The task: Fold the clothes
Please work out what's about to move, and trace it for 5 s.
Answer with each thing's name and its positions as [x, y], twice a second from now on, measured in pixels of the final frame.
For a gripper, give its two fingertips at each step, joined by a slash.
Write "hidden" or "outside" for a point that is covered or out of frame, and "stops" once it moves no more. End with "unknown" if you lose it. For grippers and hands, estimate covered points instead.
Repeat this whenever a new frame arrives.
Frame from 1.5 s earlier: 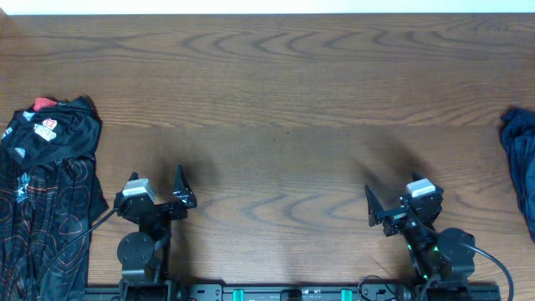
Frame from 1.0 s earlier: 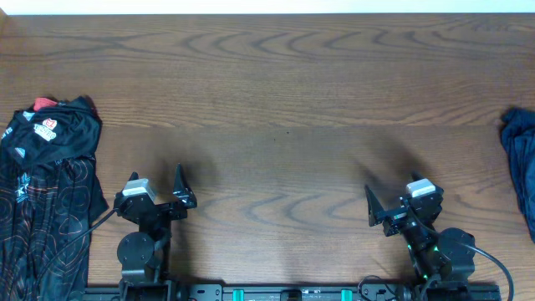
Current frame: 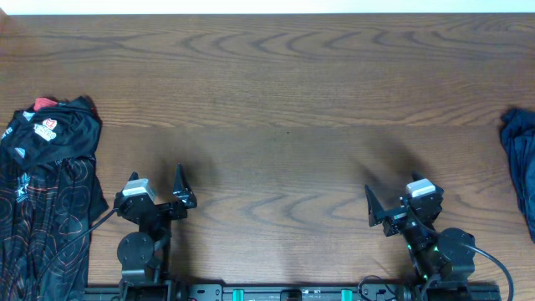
robot's left gripper: [137, 173]/[180, 167] [148, 171]/[189, 168] [160, 170]/[185, 169] [172, 170]/[173, 170] [152, 172]/[193, 170] [145, 164]/[187, 158] [141, 187]/[181, 176] [119, 206]/[156, 184] [110, 214]/[144, 186] stops

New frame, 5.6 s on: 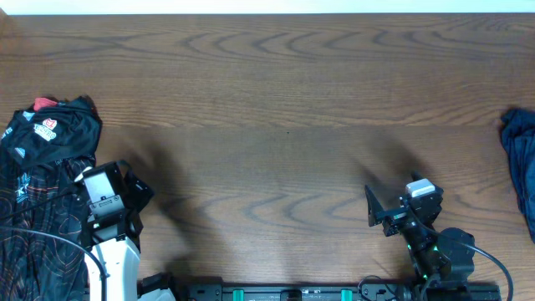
robot's left gripper: [101, 218]/[132, 187] [96, 223]/[125, 191] [100, 225]/[129, 194] [100, 225]/[129, 193] [99, 224]/[128, 193] [84, 234]/[107, 198] [87, 243]/[106, 206] [59, 233]/[75, 193] [53, 256]/[65, 214] [62, 254]/[72, 220] [69, 235]/[69, 234]

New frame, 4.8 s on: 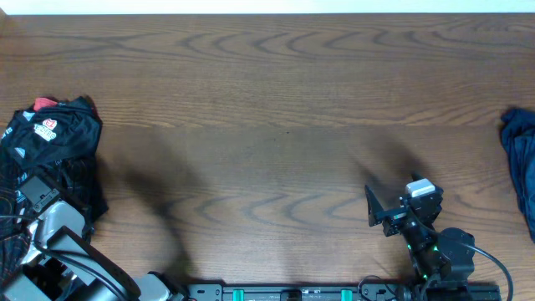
black patterned jersey: [45, 205] [45, 205] [45, 205] [46, 204] [46, 203] [47, 201] [47, 198] [48, 191] [52, 182] [82, 173] [136, 171]
robot's left gripper: [68, 237]/[69, 236] [67, 216]/[68, 215] [66, 233]/[71, 200] [72, 222]/[73, 219] [71, 214]/[71, 213] [63, 181]/[64, 180] [64, 171]/[64, 170] [6, 157]/[7, 156] [21, 145]/[22, 144] [152, 116]/[153, 116] [262, 136]/[263, 136]

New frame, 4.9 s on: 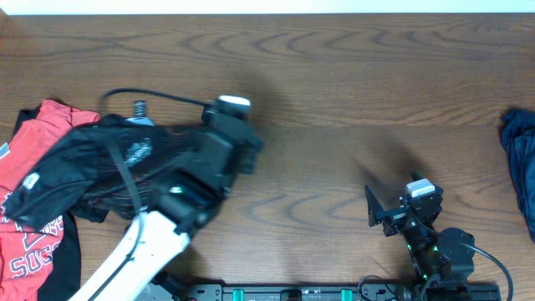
black patterned jersey: [122, 171] [191, 171] [191, 171] [192, 171] [192, 171] [207, 171] [224, 179] [240, 188] [243, 191] stops
robot's left gripper: [241, 131]/[242, 131] [309, 167]/[310, 168] [312, 166]/[312, 167] [312, 166]/[313, 166] [311, 166]/[312, 167] [330, 182]/[331, 182] [355, 229]/[356, 230] [316, 158]/[350, 188] [196, 109]/[244, 117] [187, 115]/[234, 122] [188, 115]/[234, 122]
robot's right gripper: [368, 188]/[410, 174] [368, 188]/[410, 174] [368, 188]/[410, 174] [395, 176]/[445, 168] [449, 156]/[508, 170] [504, 159]/outside [497, 161]/outside [470, 156]/[532, 177] [361, 148]/[400, 151] [321, 164]/[344, 167] [315, 151]/[336, 157]

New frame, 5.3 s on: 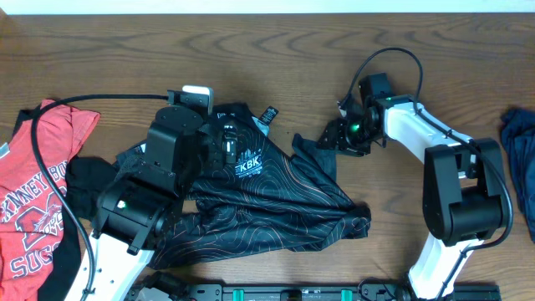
black patterned jersey: [242, 192] [242, 192] [249, 186] [266, 170] [271, 168] [271, 168] [271, 168] [273, 168] [276, 166] [277, 144] [288, 111]
robot's left gripper: [187, 118]/[234, 124] [187, 120]/[233, 127] [192, 121]/[228, 127] [214, 137]/[248, 143] [166, 118]/[198, 109] [159, 139]/[189, 123] [145, 144]/[171, 126] [154, 135]/[165, 127] [179, 126]/[180, 125] [151, 56]/[152, 55] [123, 6]/[124, 5]
robot's right gripper: [318, 147]/[334, 152] [317, 160]/[317, 160] [364, 118]/[364, 118] [420, 78]/[420, 78] [432, 85]/[432, 85] [431, 88]/[431, 88] [431, 89]/[431, 89] [431, 89]/[431, 89] [432, 89]/[432, 89] [437, 61]/[437, 61] outside

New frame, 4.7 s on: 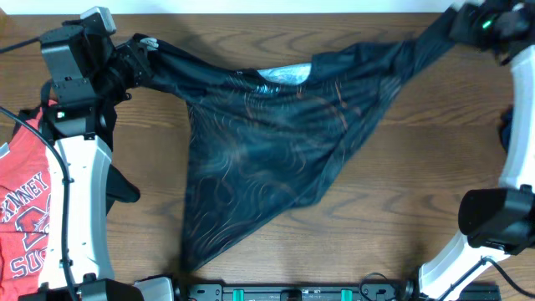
black patterned jersey: [277, 130] [295, 99] [314, 67] [300, 78] [289, 139] [308, 141] [311, 133] stops
robot's left gripper: [144, 46]/[145, 46] outside outside outside [28, 34]/[30, 34] outside [153, 24]/[174, 18] [161, 32]/[192, 25] [163, 82]/[191, 78] [196, 154]/[222, 150] [204, 215]/[228, 207]
robot's right gripper: [457, 26]/[457, 26] outside outside outside outside outside [471, 34]/[495, 47] [444, 35]/[483, 50] [465, 35]/[505, 52] [460, 36]/[502, 54] [454, 36]/[496, 53]

